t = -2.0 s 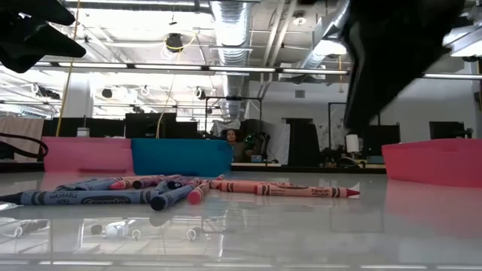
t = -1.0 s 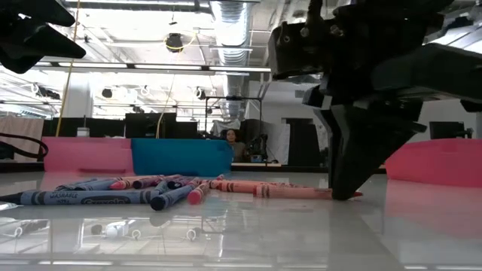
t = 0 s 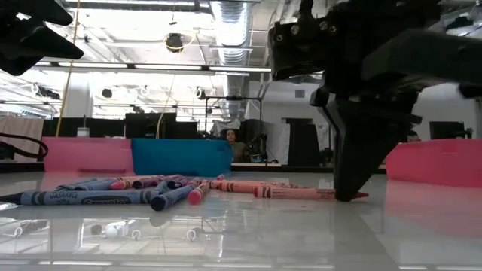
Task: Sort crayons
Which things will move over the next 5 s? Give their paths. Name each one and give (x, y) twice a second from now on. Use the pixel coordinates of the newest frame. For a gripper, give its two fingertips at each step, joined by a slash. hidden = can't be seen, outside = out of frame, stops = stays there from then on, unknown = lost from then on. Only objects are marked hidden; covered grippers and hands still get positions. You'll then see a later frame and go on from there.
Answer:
red crayon: (311, 193) (393, 170) (426, 119) (420, 95) (438, 110) (424, 125) (415, 135) hidden hidden hidden hidden
robot's right gripper: (363, 203)/(363, 203) (459, 167)/(458, 167) (452, 118)/(452, 117) (444, 88)/(444, 87) (462, 113)/(463, 112) (443, 128)/(444, 128) (424, 135)/(425, 134) (446, 164)/(446, 163) (447, 169)/(448, 169) (443, 166)/(450, 163) (427, 130)/(437, 124)

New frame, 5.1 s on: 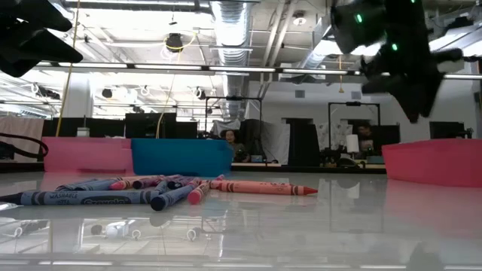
red-orange crayon: (268, 188) (268, 188) (268, 188) (268, 188) (268, 188) (268, 188) (268, 188) (269, 188) (278, 188) (296, 162) (331, 117)
robot's right gripper: (420, 119)/(429, 114) (314, 62)/(319, 69) (293, 115)/(290, 121) (302, 178)/(299, 175) (289, 183)/(289, 179) (289, 183)/(289, 179) (290, 188)/(290, 184) (303, 201)/(303, 197) (306, 200)/(306, 199) (317, 159)/(317, 159) (344, 110)/(345, 110)

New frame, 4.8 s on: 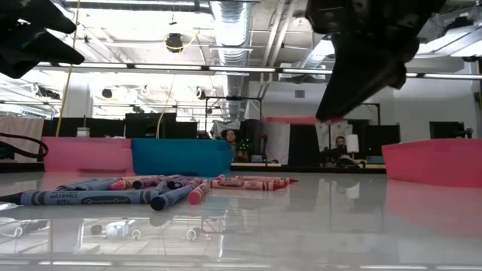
red-orange crayon: (304, 120) (370, 113) (412, 119) (425, 131) hidden hidden hidden hidden hidden hidden hidden
robot's right gripper: (325, 119)/(325, 120) (390, 114)/(391, 114) (437, 116)/(437, 116) (439, 126)/(440, 126) (435, 134)/(435, 134) (426, 147)/(426, 147) (444, 165)/(445, 165) (432, 158)/(439, 154) (377, 113)/(383, 114) (281, 58)/(282, 63) (265, 144)/(267, 143)

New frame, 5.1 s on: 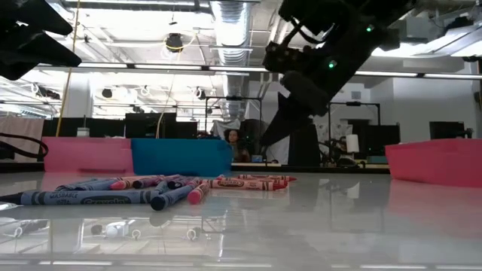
pinkish-red crayon: (267, 178) (267, 178) (267, 178) (267, 178) (280, 165) (297, 148) (333, 131) (391, 120) (426, 128) hidden hidden
robot's left gripper: (81, 60)/(71, 33) (81, 62)/(70, 36) (81, 63)/(70, 37) (76, 78)/(67, 53) stops
robot's right gripper: (263, 145)/(265, 144) (258, 145)/(263, 144) (264, 167)/(268, 165) (274, 192)/(278, 188) (280, 193)/(281, 193) (277, 168)/(277, 168) (333, 123)/(334, 123) (396, 121)/(397, 121) (432, 123)/(433, 123) (439, 144)/(440, 143) (438, 146)/(442, 142)

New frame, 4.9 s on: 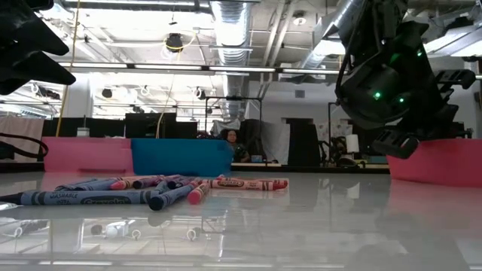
red crayon: (255, 183) (255, 183) (255, 183) (255, 183) (255, 183) (255, 183) (254, 183) (264, 165) (323, 129) (386, 115) (415, 117)
robot's right gripper: (438, 146)/(442, 142) (418, 127)/(421, 123) (302, 69)/(303, 71) (272, 140)/(273, 138) (255, 155)/(260, 152) (249, 193)/(255, 187) (259, 193)/(261, 191) (262, 182)/(263, 182) (316, 121)/(317, 122) (397, 109)/(398, 109) (431, 125)/(432, 124)

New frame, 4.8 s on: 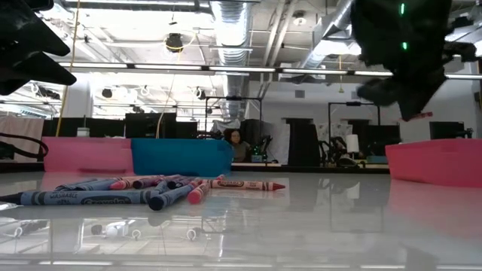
robot's right gripper: (411, 116)/(413, 115) (445, 133)/(447, 131) (440, 151)/(441, 149) (438, 149)/(443, 144) (361, 117)/(365, 115) (261, 80)/(263, 84) (243, 156)/(245, 154) (225, 125)/(229, 124) (243, 143)/(250, 138) (243, 180)/(249, 170) (256, 199)/(260, 194)

